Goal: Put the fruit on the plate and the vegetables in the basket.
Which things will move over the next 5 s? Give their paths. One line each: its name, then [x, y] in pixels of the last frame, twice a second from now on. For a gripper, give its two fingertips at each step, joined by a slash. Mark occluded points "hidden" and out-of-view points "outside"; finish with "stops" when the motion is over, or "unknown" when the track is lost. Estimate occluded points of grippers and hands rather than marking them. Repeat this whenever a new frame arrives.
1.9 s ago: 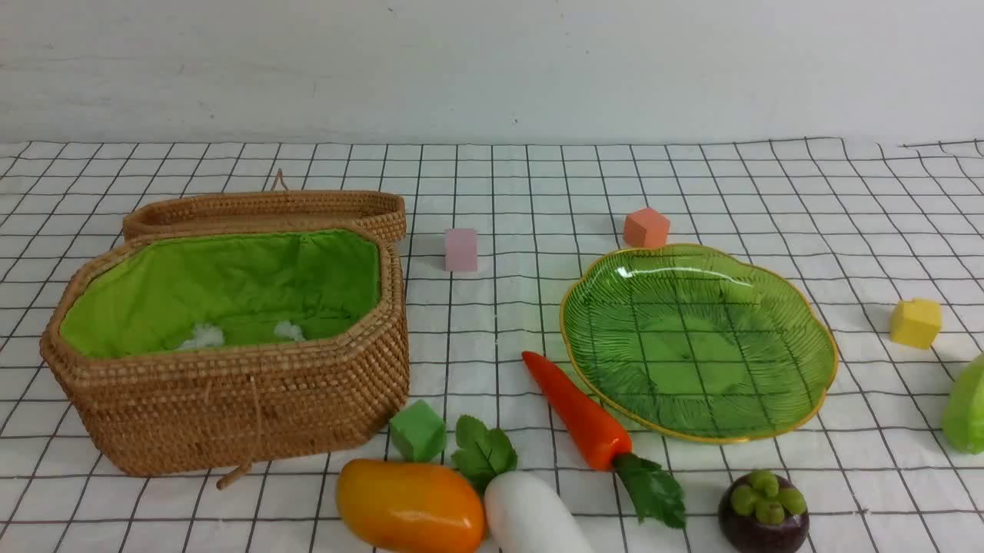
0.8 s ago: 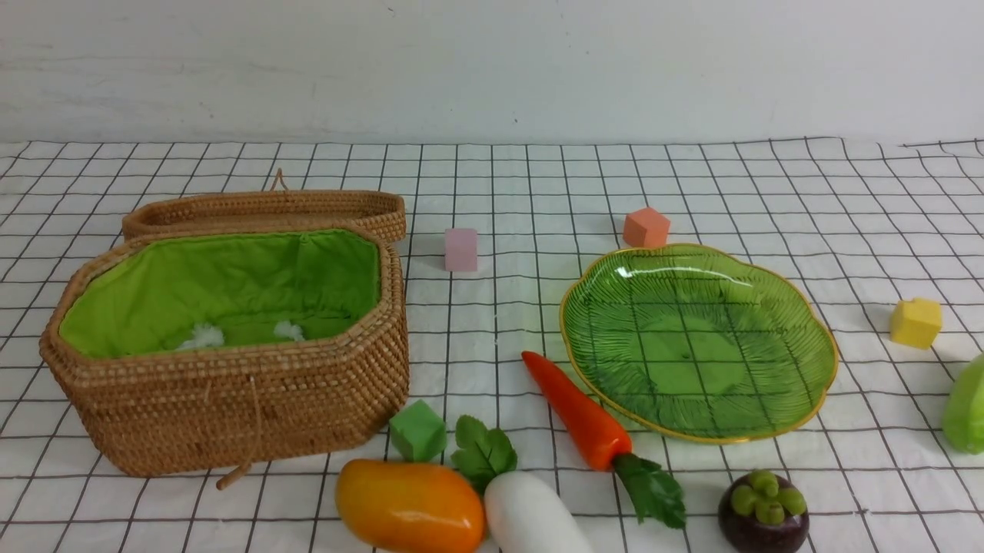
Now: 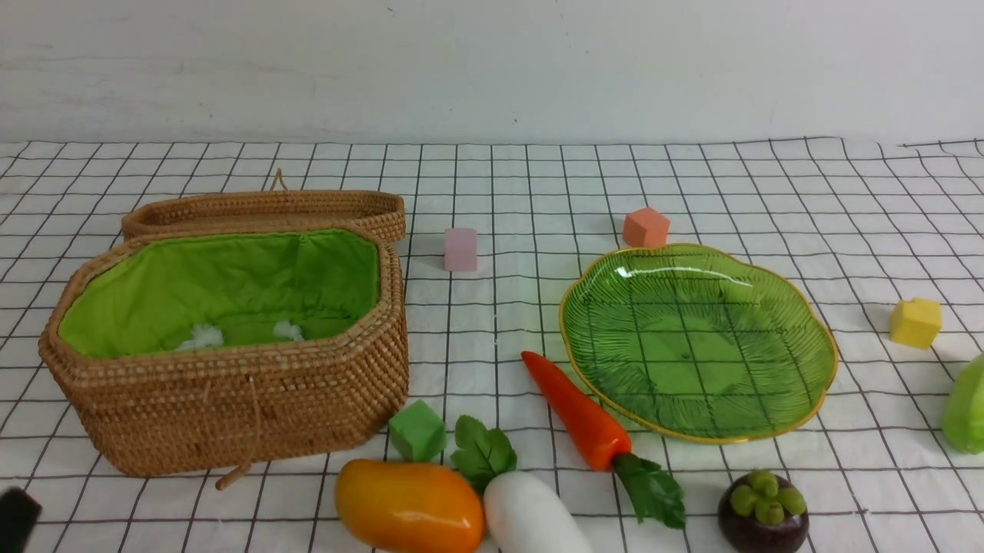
yellow banana: hidden hidden hidden hidden hidden hidden [464, 412] [667, 163] [644, 239] [641, 323] [646, 326]
robot's left gripper: outside/[31, 514] outside outside outside outside outside [381, 446]/[410, 482] [616, 208]/[651, 219] [603, 278]/[634, 288] [583, 306]/[641, 314] [420, 99]/[497, 109]

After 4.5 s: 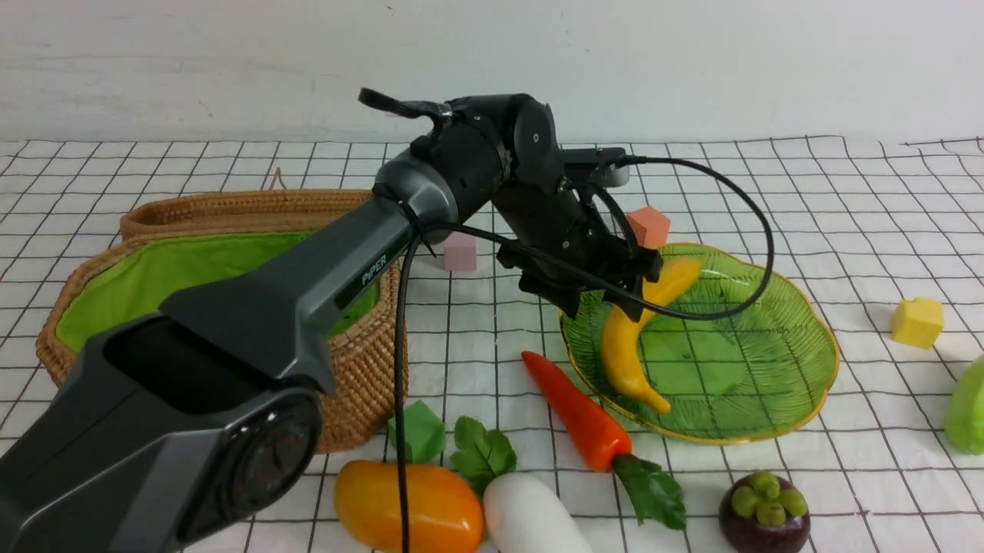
orange mango: [411, 505] [411, 507] [411, 508] [405, 520] [396, 540] [397, 533] [627, 313] [750, 318] [732, 351] [741, 349] [741, 349]
white radish with leaves: [523, 505] [523, 505] [523, 505] [522, 505] [520, 505] [520, 505] [520, 505] [520, 505] [520, 505] [519, 506] [484, 465]
robot's left gripper: [583, 306]/[641, 314] [420, 99]/[497, 109] [370, 441]/[412, 502] [427, 483]/[433, 551] [419, 514]/outside [406, 498]/outside [619, 274]/[658, 322] [743, 287]/[794, 326] [694, 264]/[763, 310] [464, 374]/[555, 394] [477, 543]/[550, 536]

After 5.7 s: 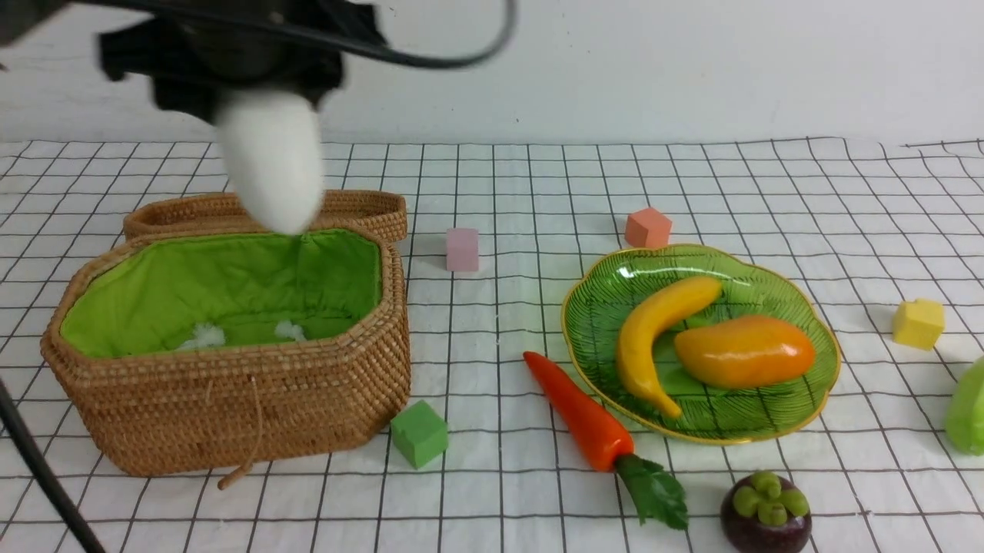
white radish with leaves: [269, 147] [243, 251] [229, 324] [221, 332] hidden hidden hidden [221, 332] stops
orange carrot with leaves: [601, 438] [601, 438] [601, 438] [601, 438] [600, 439] [597, 418] [537, 310] [406, 191] [316, 240] [225, 289] [189, 309]
robot's left gripper: [206, 108]/[290, 97] [132, 158]/[222, 144] [340, 215]/[423, 202] [571, 439]/[648, 442] [577, 452]/[647, 455] [589, 474]/[589, 474] [551, 346]/[551, 346] [308, 84]/[308, 84] [183, 165]/[251, 156] [141, 141]/[246, 129] outside

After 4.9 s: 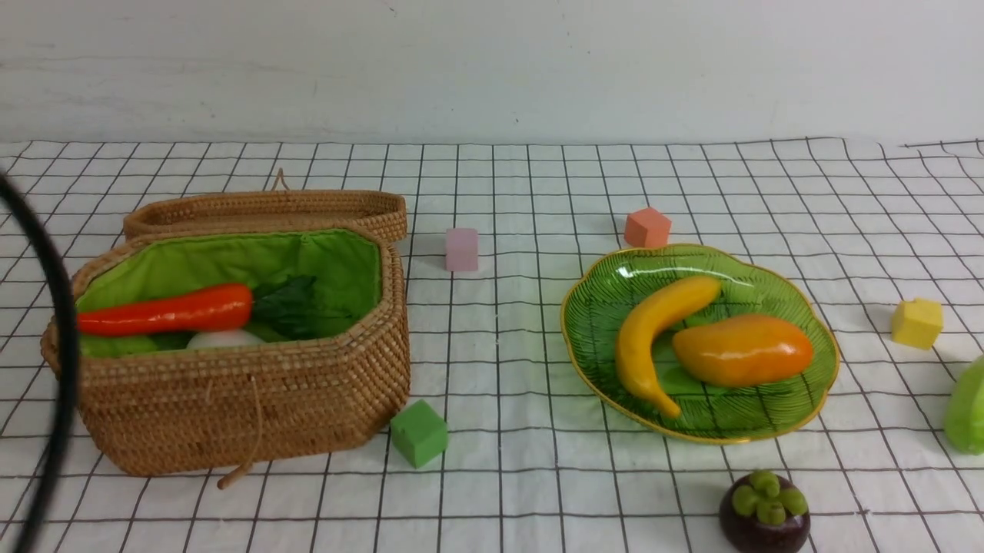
light green gourd: [970, 407] [970, 407] [970, 407] [970, 407] [970, 407] [970, 407] [970, 407] [970, 407] [970, 407] [970, 394] [970, 366]
robot's left gripper: outside outside [11, 373]/[11, 373] outside outside stops
robot's right gripper: outside outside outside outside outside outside outside outside outside outside [940, 396]/outside

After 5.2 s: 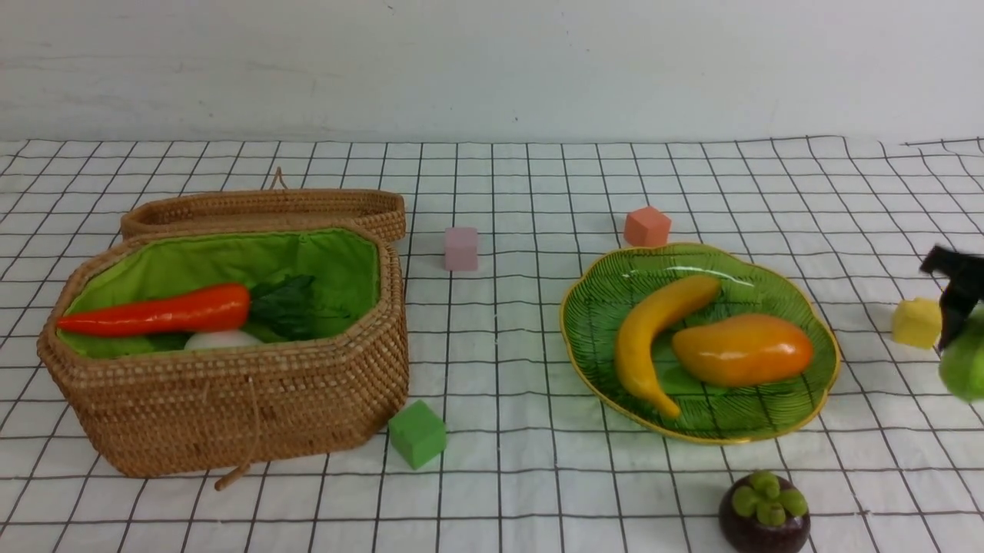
light green gourd: [970, 355] [676, 214] [257, 217] [300, 309] stops
dark purple mangosteen: [764, 513] [764, 513] [764, 513] [764, 513] [764, 513] [764, 513] [764, 513] [763, 512] [762, 501] [715, 473] [651, 472]
robot's right gripper: [946, 353]/outside [473, 52]/[519, 72] [201, 159]/[272, 148] [299, 167]/[356, 108] [742, 400]/[820, 343] [841, 492]/[931, 505] [789, 483]/[864, 493] [736, 497]/[794, 492] [737, 507]/[814, 493] [750, 539]/[772, 533] [725, 433]/[749, 427]

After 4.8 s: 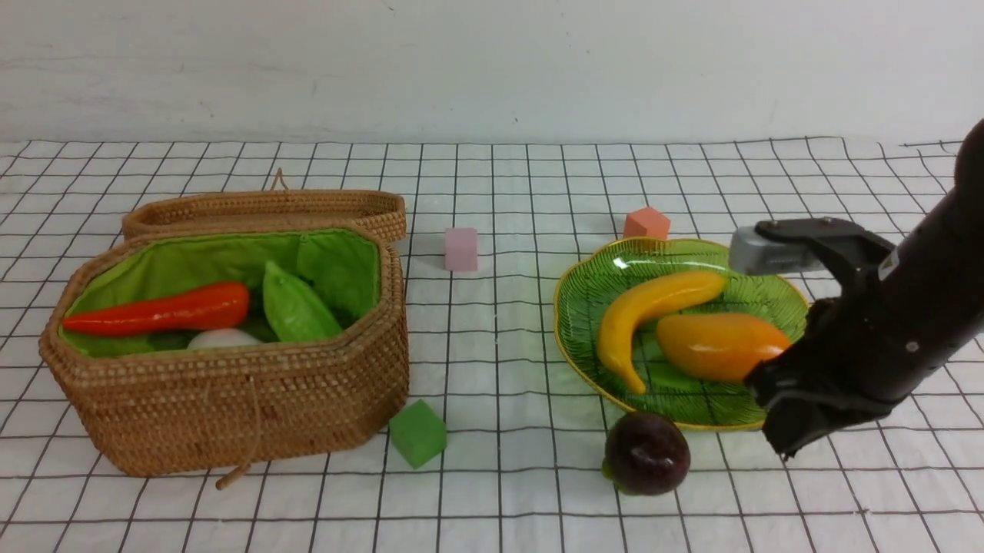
dark purple mangosteen: [646, 455] [658, 498] [670, 516] [698, 384] [689, 382] [680, 380] stops
robot's right gripper: [767, 442]/[769, 442] [653, 465]/[729, 447] [614, 518]/[678, 514] [636, 368]/[699, 370] [651, 317]/[709, 317] [722, 293]/[786, 291] outside outside outside outside outside

